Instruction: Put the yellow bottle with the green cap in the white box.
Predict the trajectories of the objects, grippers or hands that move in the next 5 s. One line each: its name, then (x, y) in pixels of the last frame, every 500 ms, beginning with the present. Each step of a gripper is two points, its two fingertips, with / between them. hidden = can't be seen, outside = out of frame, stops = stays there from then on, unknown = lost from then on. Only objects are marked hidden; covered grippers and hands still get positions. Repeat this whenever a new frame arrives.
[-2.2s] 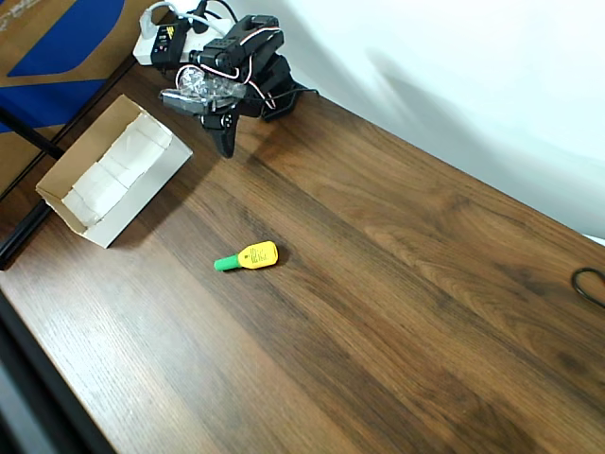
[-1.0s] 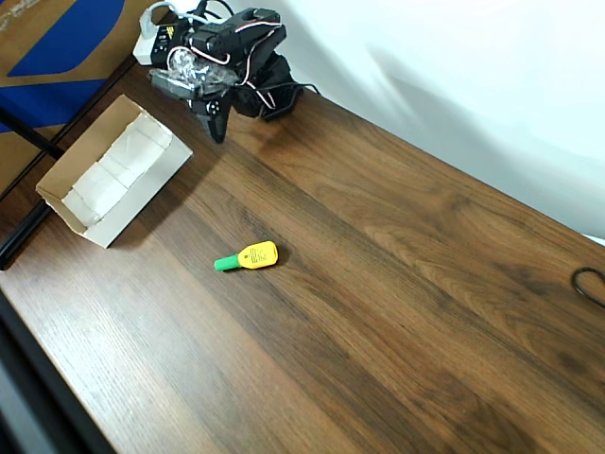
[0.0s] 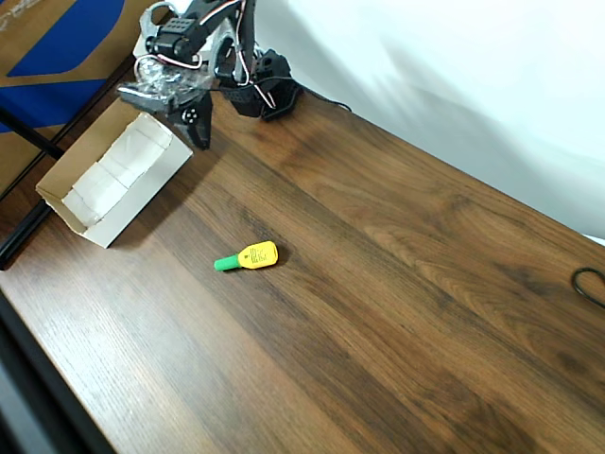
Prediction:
yellow bottle with green cap: (251, 257) (251, 257) (251, 257) (251, 257) (251, 257) (251, 257) (251, 257) (256, 261) (262, 265) stops
gripper: (163, 168)/(163, 168) (166, 215)/(166, 215) (229, 248)/(243, 246) (218, 263)/(238, 262) (207, 280)/(228, 280) (195, 290)/(226, 291) (195, 299)/(224, 300) (214, 302)/(244, 301) (249, 296)/(277, 291) (236, 294)/(261, 291) (231, 291)/(231, 291)

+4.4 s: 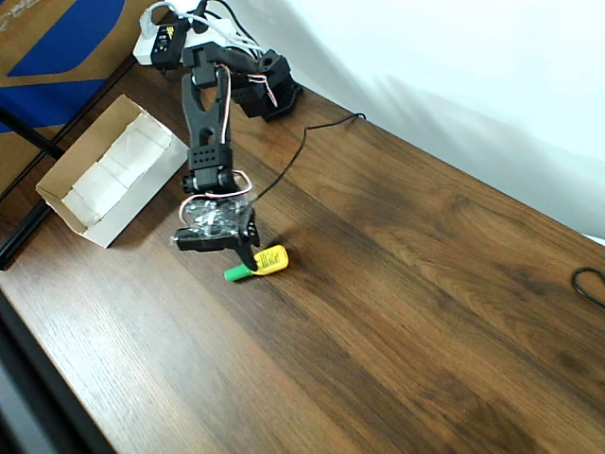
yellow bottle with green cap: (261, 263) (259, 267) (257, 268) (257, 268) (257, 268) (258, 266) (259, 265) (260, 263) (272, 254) (285, 246) (285, 245)
gripper: (242, 295)/(269, 291) (227, 291)/(227, 291) (211, 291)/(228, 292) (204, 292)/(222, 292) (178, 302)/(196, 304) (203, 305)/(225, 304) (207, 303)/(228, 302) (215, 300)/(236, 297) (213, 297)/(214, 297) (214, 298)/(227, 297) (227, 299)/(245, 297)

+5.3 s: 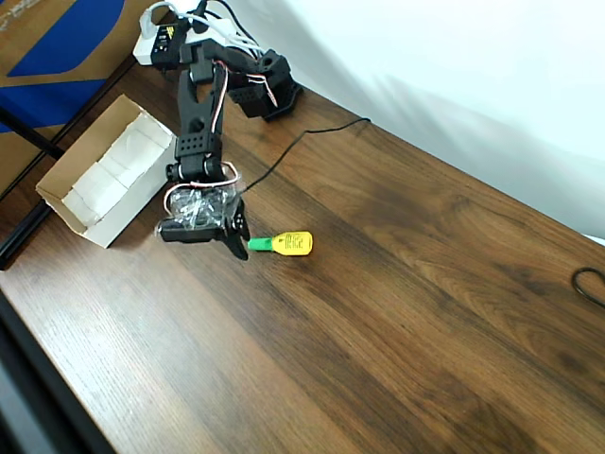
gripper: (228, 289)/(247, 287) (228, 278)/(246, 276) (231, 274)/(251, 272) (243, 274)/(266, 270) (241, 273)/(264, 270) (242, 272)/(263, 268) (242, 268)/(244, 267) (267, 257)/(286, 251) (253, 260)/(253, 260) (258, 260)/(258, 260) (273, 254)/(273, 254)

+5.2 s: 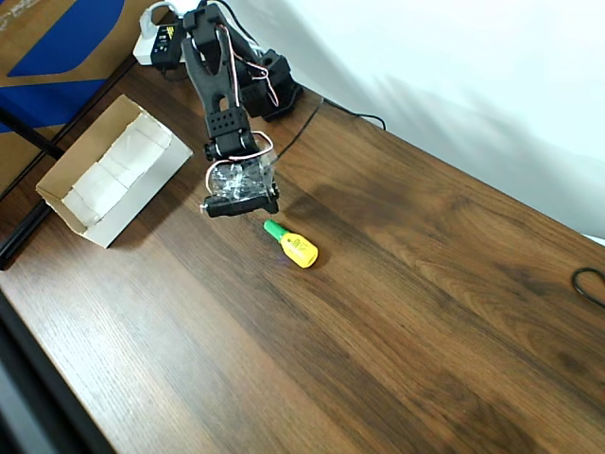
gripper: (270, 253)/(270, 253) (262, 253)/(262, 253) (270, 250)/(270, 250) (253, 250)/(253, 250) (266, 252)/(266, 252) (272, 259)/(272, 259) (256, 257)/(256, 257) (243, 250)/(243, 250) (222, 268)/(222, 268) (232, 287)/(232, 287) (265, 279)/(265, 279)

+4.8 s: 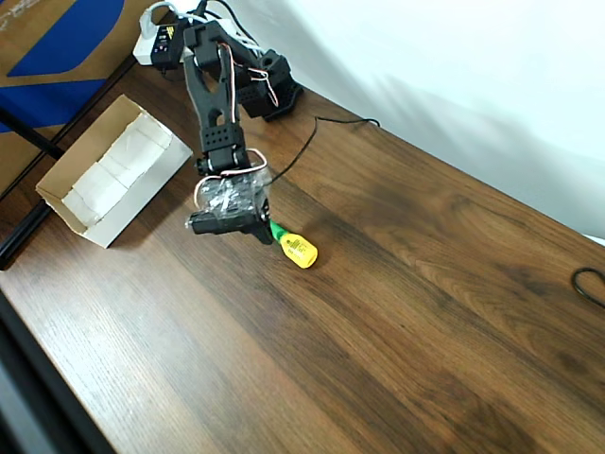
gripper: (259, 281)/(259, 281) (280, 275)/(280, 275) (297, 266)/(297, 266) (306, 262)/(306, 262) (291, 270)/(291, 270) (289, 267)/(289, 267) (268, 262)/(268, 262) (255, 258)/(255, 258) (266, 260)/(266, 260) (259, 277)/(259, 277) (275, 273)/(275, 273)

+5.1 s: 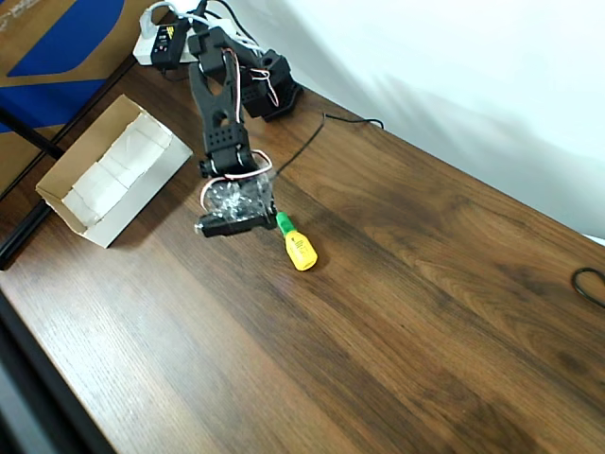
yellow bottle with green cap: (298, 244) (297, 245) (299, 242) (306, 243) (307, 243) (311, 249) stops
gripper: (271, 272)/(271, 272) (257, 272)/(257, 272) (287, 269)/(287, 269) (314, 267)/(314, 267) (322, 267)/(327, 264) (315, 266)/(332, 258) (294, 266)/(321, 255) (261, 262)/(290, 252) (270, 271)/(300, 261) (311, 276)/(340, 263) (316, 268)/(344, 256)

